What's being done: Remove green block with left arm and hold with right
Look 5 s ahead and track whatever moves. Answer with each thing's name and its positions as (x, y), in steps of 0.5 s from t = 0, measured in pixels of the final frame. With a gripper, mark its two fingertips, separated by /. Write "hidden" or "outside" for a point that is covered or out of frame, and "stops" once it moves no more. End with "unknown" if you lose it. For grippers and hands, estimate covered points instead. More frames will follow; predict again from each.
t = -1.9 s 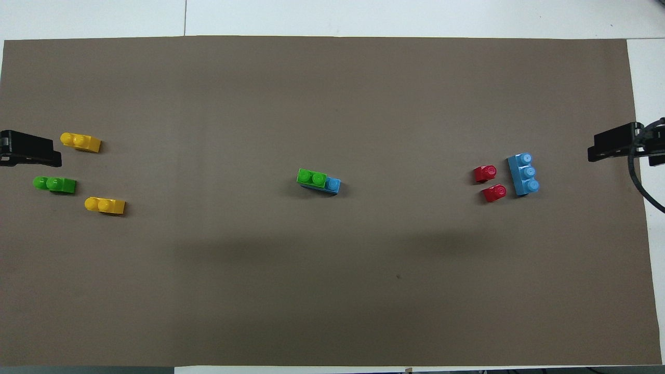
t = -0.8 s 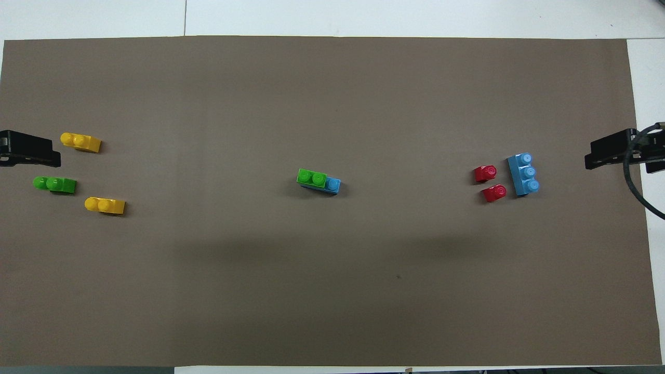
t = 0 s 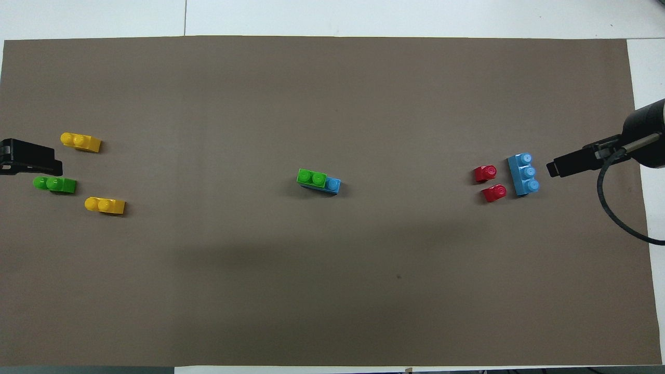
robot's left gripper: (54, 168)/outside (54, 174)/outside (100, 179)/(44, 203) (159, 165)/(124, 209) (225, 164)/(211, 213) (275, 160)/(270, 204) (287, 152)/(287, 194) (299, 153)/(299, 192) stops
robot's right gripper: (599, 153)/(552, 169) (552, 150)/(524, 185) (490, 153)/(474, 191) (401, 162)/(389, 200) (362, 175)/(350, 210) (351, 165)/(340, 199) (343, 162)/(330, 196) (338, 161)/(325, 195) (335, 163)/(325, 191) (331, 166)/(321, 190) (326, 170)/(316, 194)

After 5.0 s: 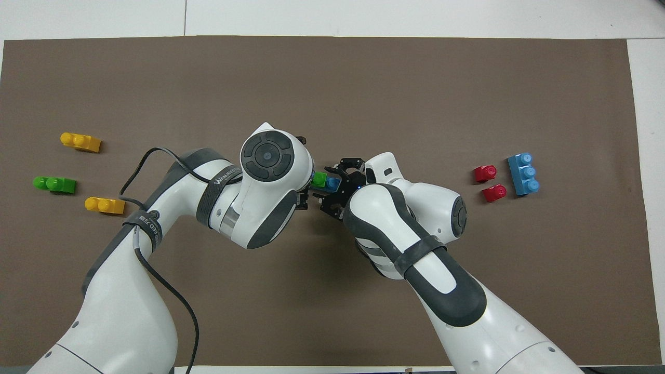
green block: (312, 179) (313, 178) (314, 176) (314, 176) (314, 176) (307, 172) (289, 168) (257, 162) (216, 158) (166, 162) (137, 166)
robot's left gripper: (302, 155)/(303, 193) (302, 155)/(303, 193) (302, 155)/(303, 193) (304, 154)/(304, 188) (306, 163)/(305, 181) (300, 160)/(299, 177) (283, 157)/(282, 172) (251, 154)/(250, 169) (211, 148)/(207, 162) (161, 152)/(155, 166) (133, 156)/(126, 169)

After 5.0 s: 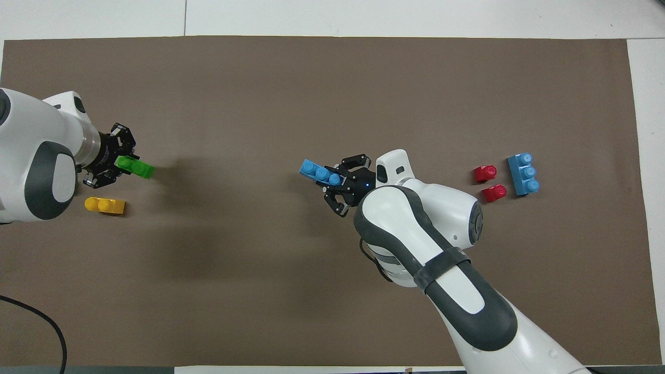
long blue block: (321, 173) (337, 190) (339, 163) (369, 160) (391, 168) (428, 186) (466, 209) (488, 231) (520, 247) (523, 252) (521, 256)
robot's left gripper: (133, 156)/(126, 169) (141, 156)/(134, 168) (137, 153)/(130, 165) (133, 152)/(126, 164) (133, 152)/(126, 163) (139, 146)/(122, 171) (131, 134)/(111, 165) (128, 124)/(103, 156) (118, 128)/(81, 153) (99, 145)/(51, 161) (84, 164)/(29, 176)
robot's right gripper: (326, 170)/(319, 183) (343, 188)/(336, 202) (345, 159)/(338, 173) (374, 155)/(369, 169) (395, 163)/(392, 178) (429, 180)/(428, 195) (470, 202)/(470, 216) (486, 223)/(488, 238) (520, 236)/(522, 251) (522, 243)/(524, 257) (518, 248)/(521, 263)

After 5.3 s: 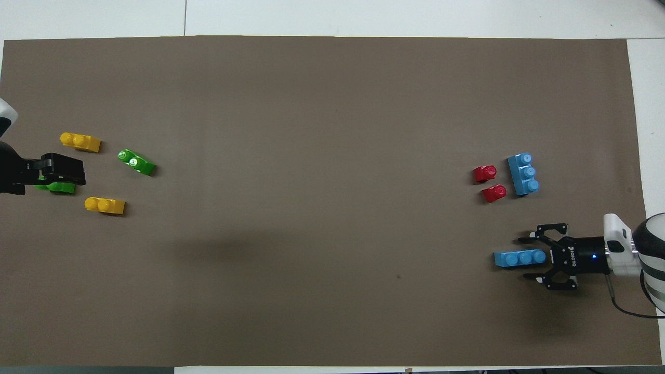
robot's right gripper: (519, 241)/(524, 272) (529, 219)/(535, 259) (524, 204)/(530, 247) (501, 177)/(501, 223) (511, 160)/(491, 201) (552, 159)/(516, 189) (584, 147)/(538, 168) (602, 150)/(550, 163) (618, 146)/(564, 158) (616, 142)/(560, 149) (635, 152)/(577, 158)

